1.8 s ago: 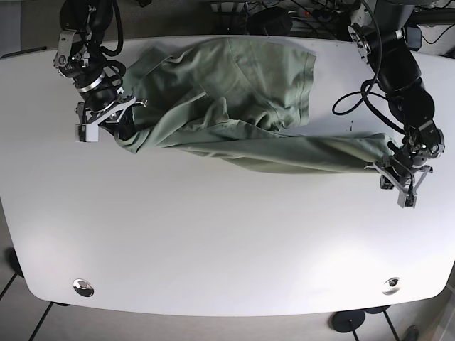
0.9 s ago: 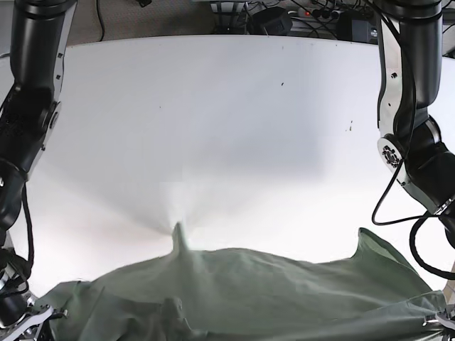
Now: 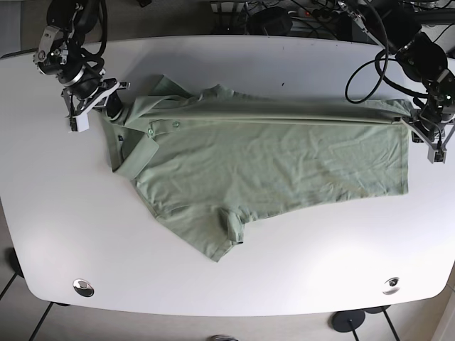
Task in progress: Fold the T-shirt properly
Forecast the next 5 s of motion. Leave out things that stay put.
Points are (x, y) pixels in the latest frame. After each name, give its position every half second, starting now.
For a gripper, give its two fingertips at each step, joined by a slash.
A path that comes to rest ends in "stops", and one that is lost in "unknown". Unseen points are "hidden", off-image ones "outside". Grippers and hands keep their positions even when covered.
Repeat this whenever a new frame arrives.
green polo T-shirt: (249, 158) (247, 146) (250, 142) (250, 142) (250, 142) (250, 142) (250, 143) (254, 131) (256, 143) (258, 163) (259, 182)
robot's left gripper: (421, 146)/(420, 146) (426, 125)/(413, 124) (432, 143)/(414, 142) (423, 142)/(405, 141) (422, 143)/(405, 144) (415, 147)/(395, 152) (376, 162)/(374, 162) (404, 172)/(402, 172) (419, 317)/(416, 317) (434, 322)/(432, 321) (413, 167)/(412, 167)
robot's right gripper: (114, 116)/(113, 116) (118, 101)/(109, 101) (123, 135)/(102, 136) (141, 193)/(123, 191) (158, 190)/(154, 190) (156, 188)/(155, 188) (156, 188)/(155, 188) (158, 169)/(157, 169) (108, 315)/(106, 315) (87, 339)/(85, 339) (125, 152)/(124, 152)

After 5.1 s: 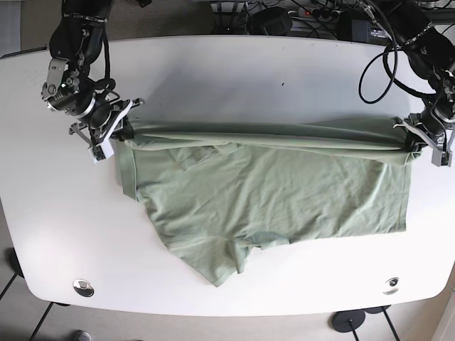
green polo T-shirt: (259, 186) (256, 175) (253, 165) (252, 159) (251, 153) (249, 147) (247, 141) (245, 135) stops
robot's left gripper: (415, 156)/(414, 156) (423, 136)/(419, 136) (434, 122)/(415, 122) (394, 117)/(382, 115) (389, 104)/(383, 103) (386, 86)/(380, 85) (401, 135)/(379, 129) (402, 172)/(381, 168) (408, 180)/(386, 178) (434, 181)/(410, 192) (411, 175)/(389, 183)
robot's right gripper: (127, 139)/(125, 140) (133, 118)/(132, 119) (124, 97)/(98, 101) (129, 104)/(104, 109) (111, 93)/(109, 93) (95, 73)/(87, 74) (100, 103)/(71, 106) (115, 152)/(87, 155) (145, 204)/(121, 205) (152, 202)/(150, 203) (152, 202)/(150, 202)

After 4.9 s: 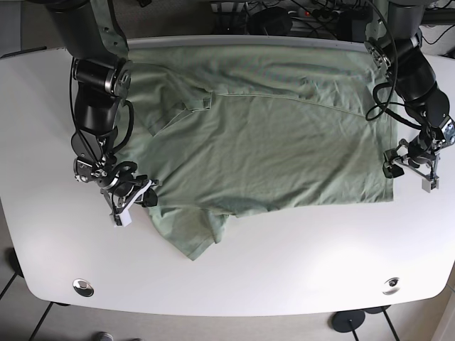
green polo T-shirt: (246, 134) (243, 134) (247, 143) (241, 122) (236, 105) (236, 99) (237, 99) (235, 99) (235, 99) (210, 105) (211, 105)
robot's left gripper: (413, 172)/(391, 180) (375, 196)/(367, 199) (373, 220)/(372, 220) (391, 189)/(390, 189) (392, 139)/(391, 139) (394, 137)/(392, 137) (391, 139)/(387, 138) (391, 139)/(388, 138) (391, 139)/(387, 138) (403, 133)/(399, 133) (363, 164)/(359, 163)
robot's right gripper: (152, 202)/(150, 202) (152, 202)/(150, 202) (145, 213)/(143, 214) (119, 177)/(117, 178) (124, 112)/(122, 113) (121, 119)/(87, 124) (106, 147)/(102, 147) (79, 125)/(77, 125) (111, 136)/(93, 135) (85, 132)/(81, 131) (121, 156)/(92, 158)

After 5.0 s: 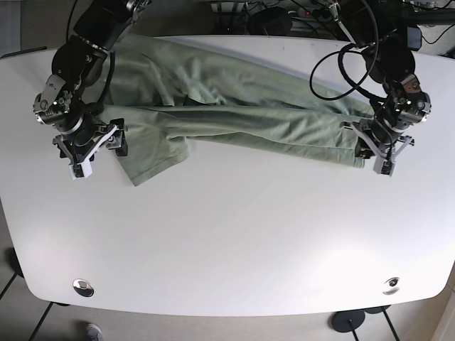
green polo T-shirt: (211, 105) (224, 103) (242, 98) (236, 94) (237, 93) (240, 94) (237, 125) (230, 145) (220, 144) (210, 144) (197, 143)
robot's left gripper: (363, 164)/(359, 163) (352, 156)/(349, 155) (379, 138)/(376, 138) (381, 138)/(378, 137) (383, 137)/(380, 137) (374, 129)/(370, 128) (368, 143)/(365, 143) (408, 151)/(392, 151) (390, 146)/(374, 149) (338, 172)/(336, 171) (246, 167)/(244, 166)
robot's right gripper: (121, 156)/(92, 158) (149, 160)/(123, 163) (161, 159)/(160, 160) (142, 105)/(141, 106) (140, 88)/(111, 94) (146, 96)/(142, 97) (143, 146)/(140, 146) (137, 159)/(134, 159) stops

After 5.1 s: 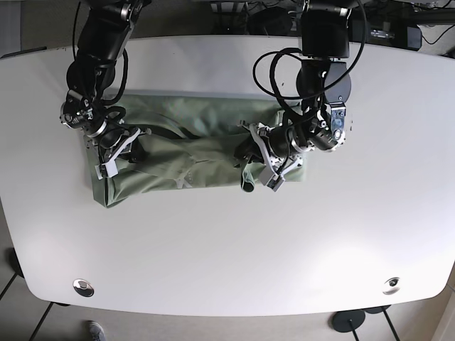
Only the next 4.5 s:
green polo T-shirt: (195, 143) (195, 143) (194, 143) (192, 143) (192, 143) (194, 143) (197, 143) (222, 143) (230, 146) (235, 146)
robot's left gripper: (244, 165)/(242, 164) (227, 169)/(210, 155) (270, 163)/(258, 155) (271, 149)/(270, 148) (271, 149)/(270, 149) (271, 149)/(269, 148) (260, 143)/(258, 143) (254, 143)/(252, 142) (254, 143)/(252, 142) (330, 152)/(329, 152)
robot's right gripper: (140, 157)/(137, 158) (140, 158)/(137, 158) (137, 167)/(131, 168) (88, 166)/(64, 155) (126, 162)/(102, 155) (119, 153)/(117, 153) (134, 160)/(131, 161) (211, 155)/(209, 157) (249, 151)/(246, 152) (259, 150)/(242, 160)

